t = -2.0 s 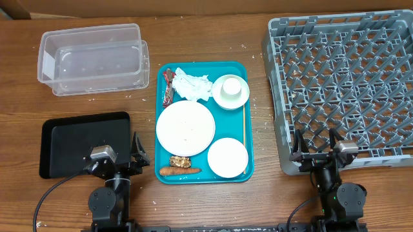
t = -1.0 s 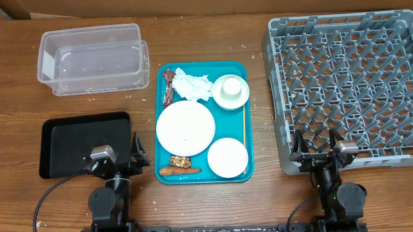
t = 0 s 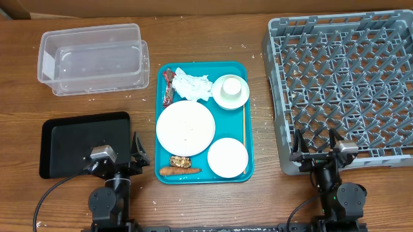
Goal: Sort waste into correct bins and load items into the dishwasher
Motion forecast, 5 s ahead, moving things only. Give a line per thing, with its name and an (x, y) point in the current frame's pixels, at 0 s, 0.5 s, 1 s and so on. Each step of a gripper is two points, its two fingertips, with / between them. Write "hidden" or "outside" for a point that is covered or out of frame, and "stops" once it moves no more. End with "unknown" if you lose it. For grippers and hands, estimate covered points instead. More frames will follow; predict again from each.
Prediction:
robot's right gripper: (297, 131)/(330, 129) (297, 131)/(330, 129) (278, 144)/(309, 124) (270, 154)/(297, 129) (269, 155)/(297, 129) (269, 155)/(296, 129) (273, 149)/(302, 126) (279, 140)/(309, 125) (293, 132)/(322, 121) (303, 129)/(330, 119) (287, 88)/(315, 81)

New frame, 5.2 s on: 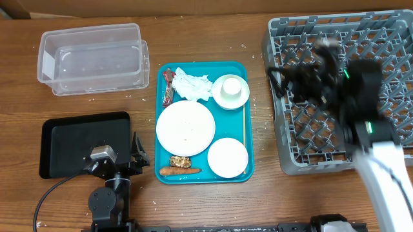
small white cup: (231, 87) (231, 87) (231, 87) (231, 87) (240, 80) (262, 64) (284, 47) (347, 41) (402, 64) hidden hidden
robot's right gripper: (265, 71)/(292, 67) (219, 78)/(245, 70) (219, 72)/(248, 72) (218, 75)/(247, 79) (217, 86)/(246, 88) (222, 91)/(242, 92) (231, 63)/(253, 66) (367, 22)/(387, 35) (404, 38)/outside (375, 46)/(401, 69) (252, 43)/(282, 51)

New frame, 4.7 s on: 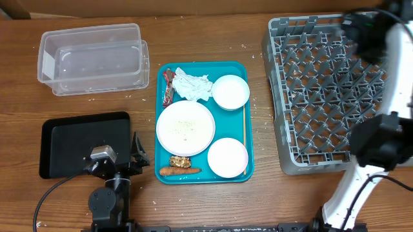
white bowl: (230, 92) (230, 92) (230, 92) (230, 92) (230, 92) (249, 76) (310, 45) (363, 28) (363, 27) (370, 29) (377, 39)
wooden chopstick: (245, 138) (245, 138) (245, 138) (245, 138) (245, 138) (247, 145) stops
robot's right gripper: (329, 35)/(356, 54) (223, 58)/(254, 59) (209, 82)/(234, 84) (202, 86)/(222, 89) (213, 94)/(220, 95) (221, 79)/(221, 79) (305, 25)/(305, 25) (364, 21)/(364, 21) (363, 18)/(363, 18) (370, 23)/(370, 23) (386, 34)/(388, 39)

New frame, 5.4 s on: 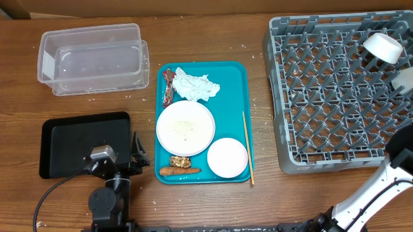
white bowl: (383, 48) (383, 48) (383, 48) (382, 50) (381, 53) (379, 55) stops
robot's right gripper: outside outside (391, 29)/(391, 29) (390, 37)/(392, 38) (382, 48)/(383, 49) (317, 17)/(341, 34) (219, 61)/(247, 59) (189, 99)/(215, 90) (198, 120)/(228, 116) (191, 158)/(222, 154) (203, 155)/(222, 156)

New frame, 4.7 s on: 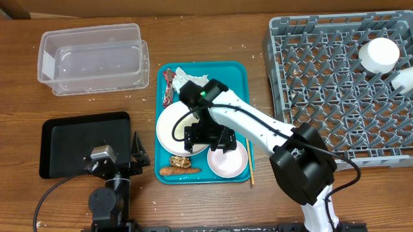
pale pink bowl: (227, 158) (227, 158) (227, 158) (227, 157) (228, 141) (271, 109) (326, 75) (368, 48) (360, 51) (359, 58) (364, 64)
robot's right gripper: (193, 154)/(224, 153) (201, 154)/(220, 155) (205, 160)/(217, 161) (209, 159)/(210, 159) (209, 147)/(209, 147) (252, 65)/(252, 65) (363, 32)/(363, 32) (372, 38)/(372, 38) (366, 43)/(366, 43) (363, 51)/(363, 51) (373, 58)/(373, 58)

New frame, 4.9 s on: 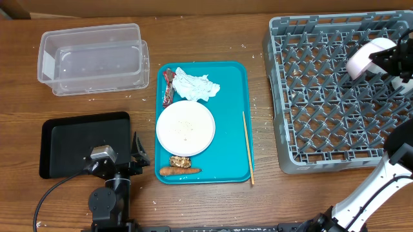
pale pink bowl: (363, 61) (367, 74) (370, 85) stops
robot's left gripper: (103, 141)/(135, 133) (103, 141)/(135, 133) (103, 141)/(135, 133) (103, 141)/(135, 133) (103, 141)/(135, 133) (103, 141)/(135, 133) (105, 139)/(135, 132) (107, 124)/(131, 124) (129, 78)/(160, 74) (147, 65)/(179, 62) (157, 80)/(189, 81)
robot's right gripper: (371, 57)/(371, 57) (383, 69)/(385, 73) (397, 62)/(412, 82) (384, 46)/(403, 66) (341, 23)/(371, 40) stops

